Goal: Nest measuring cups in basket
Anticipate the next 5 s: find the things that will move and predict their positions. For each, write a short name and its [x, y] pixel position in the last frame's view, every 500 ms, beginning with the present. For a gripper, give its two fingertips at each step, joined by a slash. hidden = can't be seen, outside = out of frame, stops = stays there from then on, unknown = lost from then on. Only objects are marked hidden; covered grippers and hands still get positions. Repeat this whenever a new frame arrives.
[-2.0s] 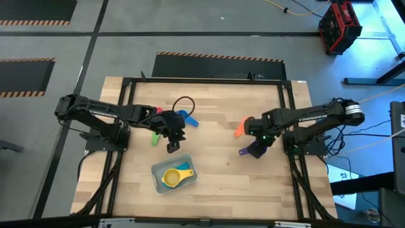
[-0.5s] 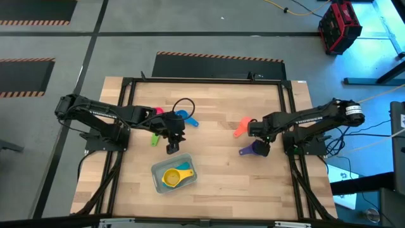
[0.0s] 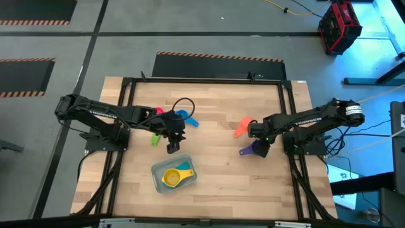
purple measuring cup: [254, 149] [247, 149] [223, 134] [217, 120] [211, 113] [204, 111] [199, 109] [199, 107] [199, 108] [200, 110] [201, 113]
robot's left gripper: [185, 134]/[186, 138] [185, 134]/[186, 138] [188, 133]/[189, 138] [197, 123]/[198, 127] [201, 115]/[203, 119] [202, 108]/[204, 113] [202, 107]/[204, 111] [202, 108]/[202, 108] [202, 108]/[203, 108] [203, 110]/[203, 110] [203, 111]/[203, 111]
robot's right gripper: [262, 147]/[264, 143] [255, 145]/[255, 145] [228, 133]/[229, 133] [221, 119]/[221, 119] [216, 110]/[217, 110] [207, 107]/[207, 106] [203, 105]/[203, 105] [203, 105]/[204, 104] [202, 106]/[203, 105] [199, 111]/[201, 110] [205, 114]/[206, 113]

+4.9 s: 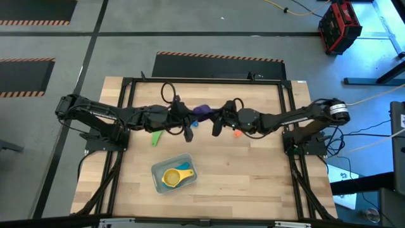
purple measuring cup: [201, 113] [201, 112] [200, 111] [198, 116] [187, 143] [175, 170] [168, 181] [171, 179] [173, 178] [175, 176] [177, 175]
robot's left gripper: [203, 111]/[203, 112] [204, 111]/[204, 111] [203, 110]/[203, 110] [204, 115]/[204, 115] [197, 148]/[197, 148] [179, 168]/[179, 168] [174, 179]/[174, 179] [178, 178]/[178, 178] [179, 178]/[179, 178] [181, 177]/[181, 178] [184, 175]/[182, 177]
robot's right gripper: [204, 114]/[205, 112] [205, 113]/[207, 111] [205, 114]/[207, 111] [219, 123]/[221, 118] [227, 127]/[229, 122] stops

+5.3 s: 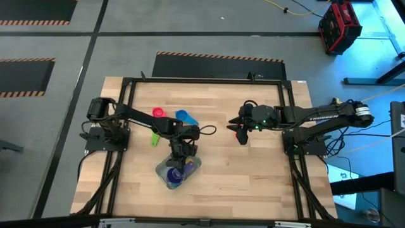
robot's left gripper: [184, 171]/[183, 174] [181, 164]/[180, 167] [176, 153]/[175, 157] [175, 145]/[174, 149] stops
robot's right gripper: [227, 127]/[229, 122] [227, 127]/[229, 123] [228, 127]/[230, 123] [228, 128]/[230, 123] [228, 127]/[230, 122] [231, 131]/[232, 126] [233, 135]/[234, 130] stops

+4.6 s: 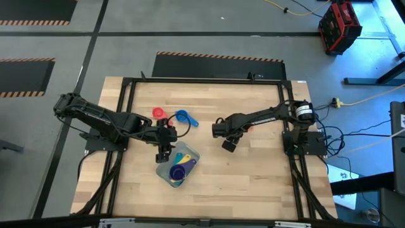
orange measuring cup: [244, 126] [244, 126] [244, 126] hidden [242, 121] [240, 121] [236, 123] [232, 125] stops
robot's right gripper: [235, 137]/[237, 133] [233, 136]/[236, 132] [233, 134]/[236, 130] [234, 134]/[237, 130] [235, 133]/[236, 131] [235, 132]/[235, 130] [225, 131]/[225, 129] [222, 130]/[223, 128] [223, 133]/[224, 129] [222, 133]/[225, 125] [221, 133]/[224, 125]

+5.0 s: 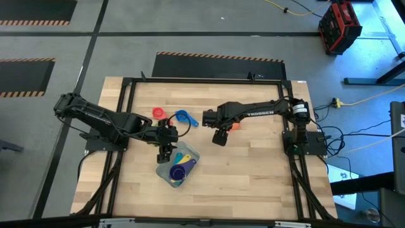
orange measuring cup: [232, 125] [232, 125] [232, 126] [232, 126] [231, 126] [231, 126] [231, 126] [230, 126] [228, 127] [224, 128] [221, 130]
robot's right gripper: [221, 133]/[224, 125] [226, 132]/[228, 124] [237, 130]/[236, 122] [241, 128]/[241, 119] [240, 128]/[240, 119] [234, 126]/[234, 118] [232, 125]/[233, 111] [232, 129]/[233, 116] [231, 131]/[232, 119] [231, 130]/[233, 120] [222, 135]/[224, 128]

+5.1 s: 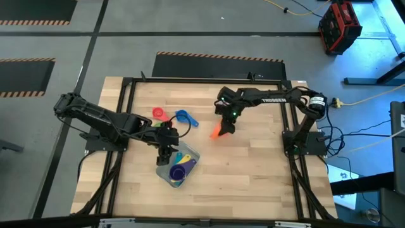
orange measuring cup: [220, 130] [206, 124] [199, 126] [197, 126] [196, 125] [196, 126] [196, 126] [196, 127] [190, 136] [182, 149] [175, 160]
robot's left gripper: [179, 146]/[179, 151] [185, 139]/[185, 143] [187, 118]/[189, 123] [189, 120]/[190, 125] [190, 119]/[192, 124] [191, 120]/[191, 121] [191, 121]/[191, 121] [191, 122]/[191, 122] [191, 128]/[191, 128] [184, 154]/[184, 154] [168, 160]/[168, 160]
robot's right gripper: [219, 135]/[220, 128] [204, 128]/[203, 123] [197, 130]/[194, 125] [196, 130]/[193, 125] [195, 129]/[192, 123] [195, 129]/[192, 124] [193, 129]/[192, 124] [195, 131]/[192, 125] [198, 124]/[194, 118] [200, 115]/[196, 107] [200, 121]/[197, 112]

